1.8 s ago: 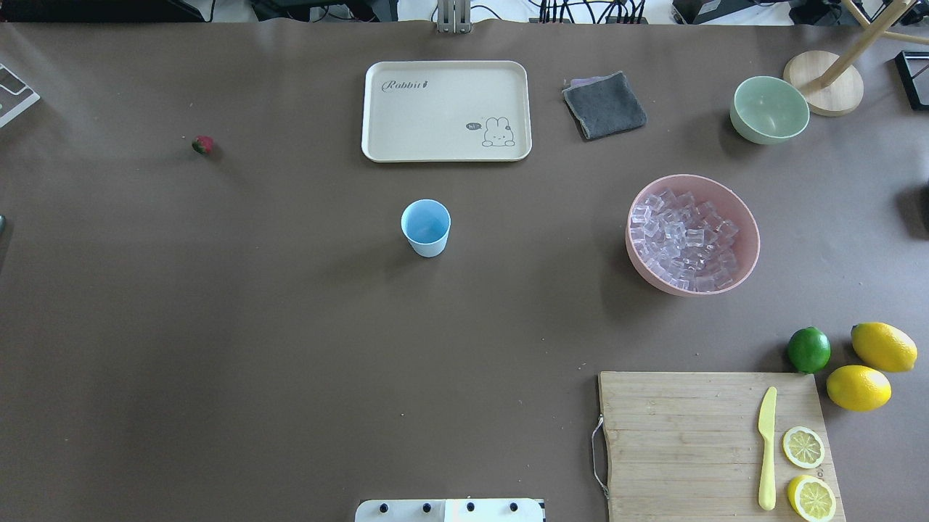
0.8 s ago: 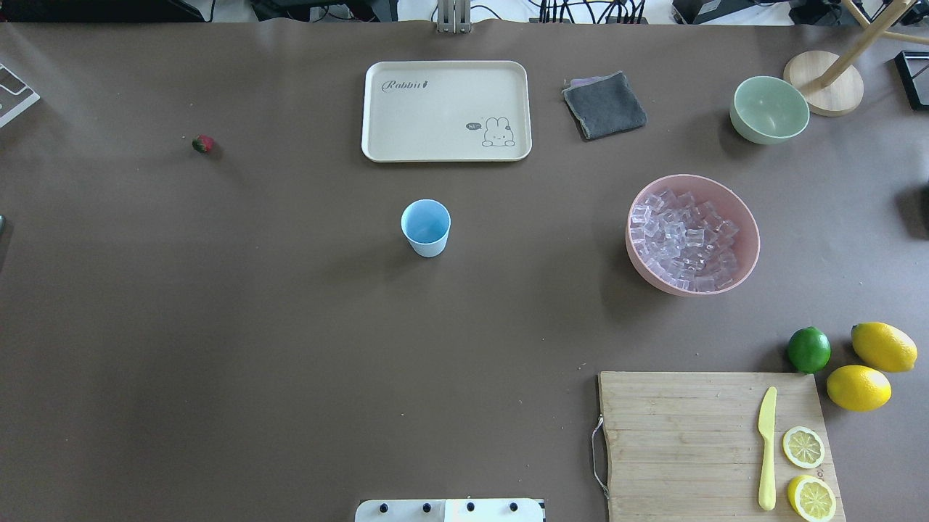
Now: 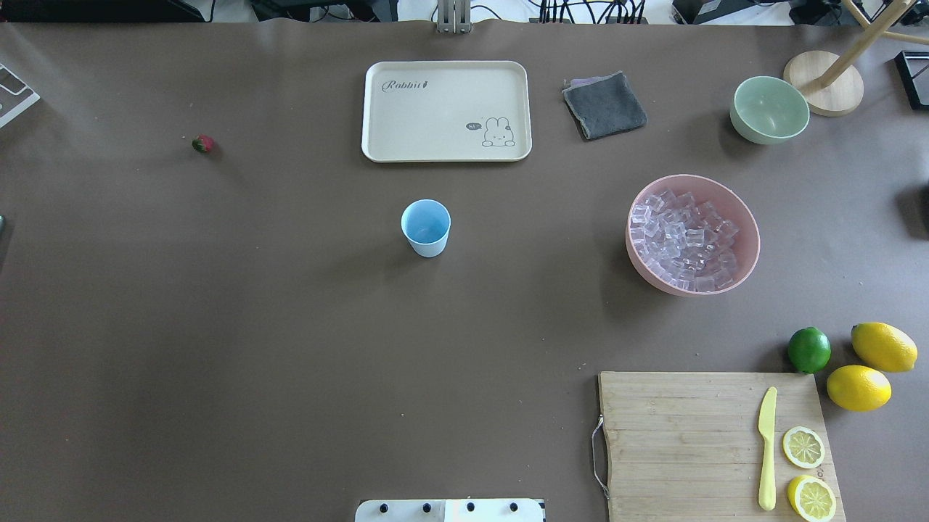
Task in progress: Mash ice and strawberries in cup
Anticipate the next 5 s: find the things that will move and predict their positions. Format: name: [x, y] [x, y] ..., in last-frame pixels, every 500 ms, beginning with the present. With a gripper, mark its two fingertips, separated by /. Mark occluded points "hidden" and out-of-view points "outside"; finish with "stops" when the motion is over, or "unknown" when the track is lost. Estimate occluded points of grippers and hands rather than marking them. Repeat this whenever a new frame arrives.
robot's right gripper: outside outside [861, 118]/[916, 101] [798, 118]/[858, 104] [750, 121]/[805, 110] [686, 158]/[735, 149] [673, 214]/[720, 208] [684, 229]/[728, 222] [680, 233]/[719, 226] [690, 241]/[734, 233] [696, 255]/[737, 247]

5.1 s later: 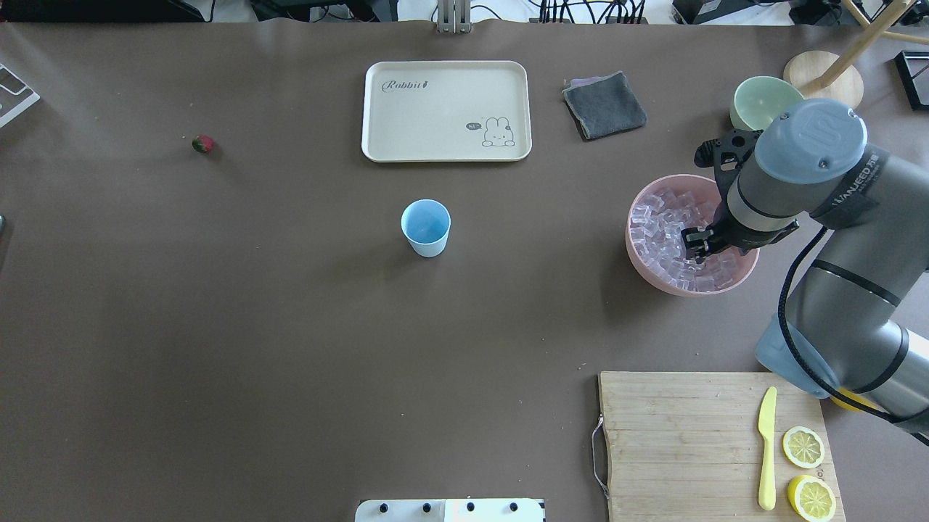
clear ice cube: [697, 277] [697, 277] [697, 277] [697, 277] [697, 277] [668, 256] [618, 220] [572, 187] hidden hidden hidden
robot's right gripper: [697, 258]/[738, 250] [694, 269]/[734, 260] [692, 278]/[727, 270] [694, 282]/[719, 277] [694, 285]/[717, 280] [694, 279]/[712, 275] [657, 235]/[675, 230] [543, 183]/[561, 182] [435, 174]/[451, 177] [417, 177]/[433, 180] [411, 196]/[427, 198]

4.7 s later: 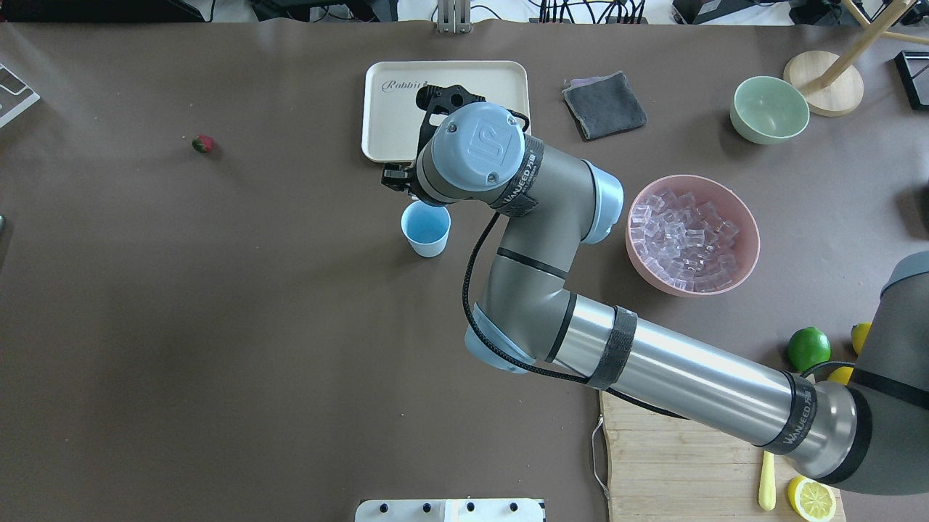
robot's right gripper: [413, 187]/[429, 189] [410, 197]/[429, 199] [417, 194]/[465, 199] [545, 182]/[605, 182] [661, 200]/[722, 194] [684, 221]/[746, 213] [680, 249]/[739, 232] [694, 255]/[753, 237] [699, 266]/[757, 247] [699, 270]/[754, 252] [701, 276]/[735, 263]

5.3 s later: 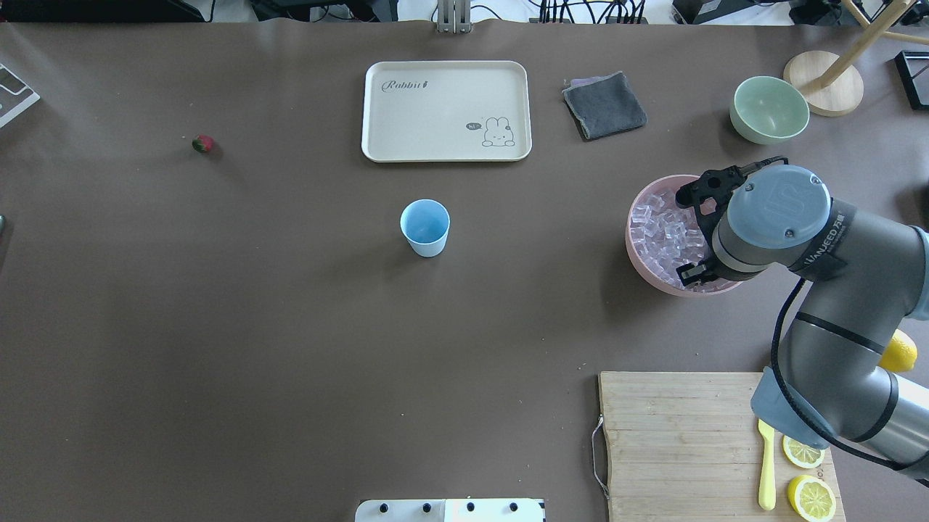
clear ice cube: hidden hidden hidden hidden [681, 238] hidden hidden hidden hidden hidden [427, 232]
robot's right gripper: [701, 278]/[733, 266] [706, 280]/[736, 267] [712, 278]/[732, 270] [714, 272]/[730, 265] [665, 230]/[683, 223] [537, 192]/[555, 190] [440, 184]/[458, 187] [412, 187]/[429, 191] [406, 193]/[438, 199] [432, 190]/[489, 191] [539, 173]/[587, 150]

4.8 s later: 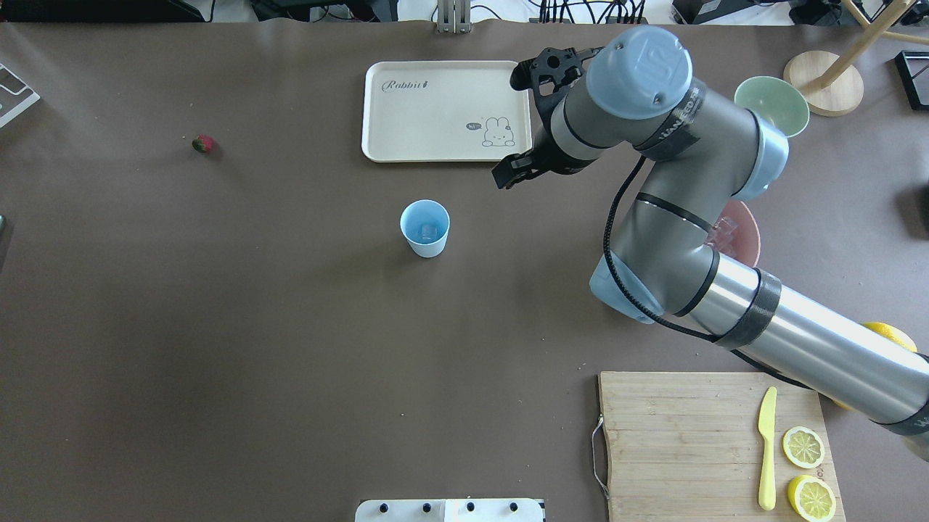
robot's right gripper: [509, 181]/[561, 162] [593, 173]/[632, 139] [645, 205]/[673, 169] [644, 222]/[667, 190] [644, 218]/[659, 198] [646, 215]/[659, 198] [648, 216]/[659, 201] [648, 217]/[657, 205] [646, 216]/[653, 209] [645, 215]/[652, 207] [635, 224]/[660, 197]

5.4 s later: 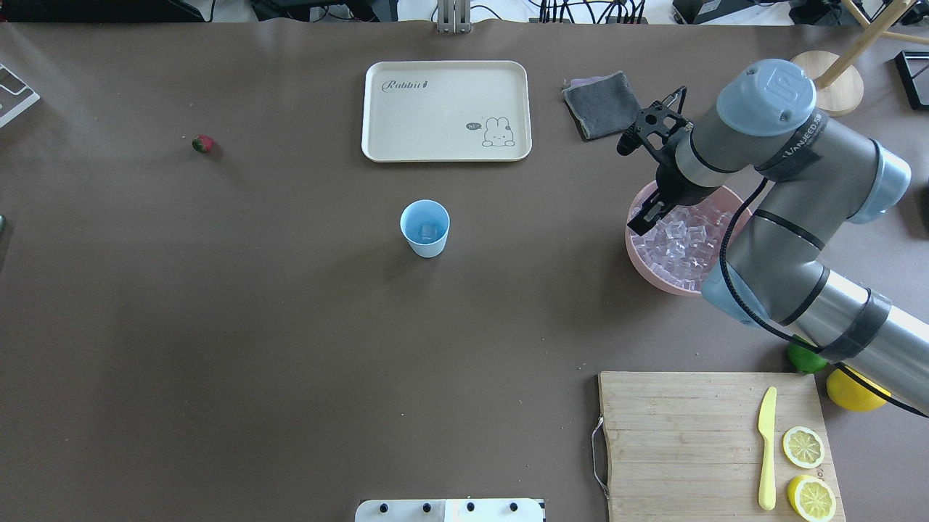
clear ice cube: [640, 213] [643, 207] [649, 191] hidden [480, 207] hidden hidden hidden [422, 232] stops
robot's right gripper: [635, 227]/[657, 202] [640, 219]/[652, 207] [647, 203]/[658, 191] [578, 203]/[594, 193] [439, 214]/[458, 207] [417, 227]/[435, 221] [423, 221]/[441, 215] [418, 219]/[443, 212] [408, 217]/[462, 203] [524, 158]/[578, 146] [770, 84]/[822, 78]

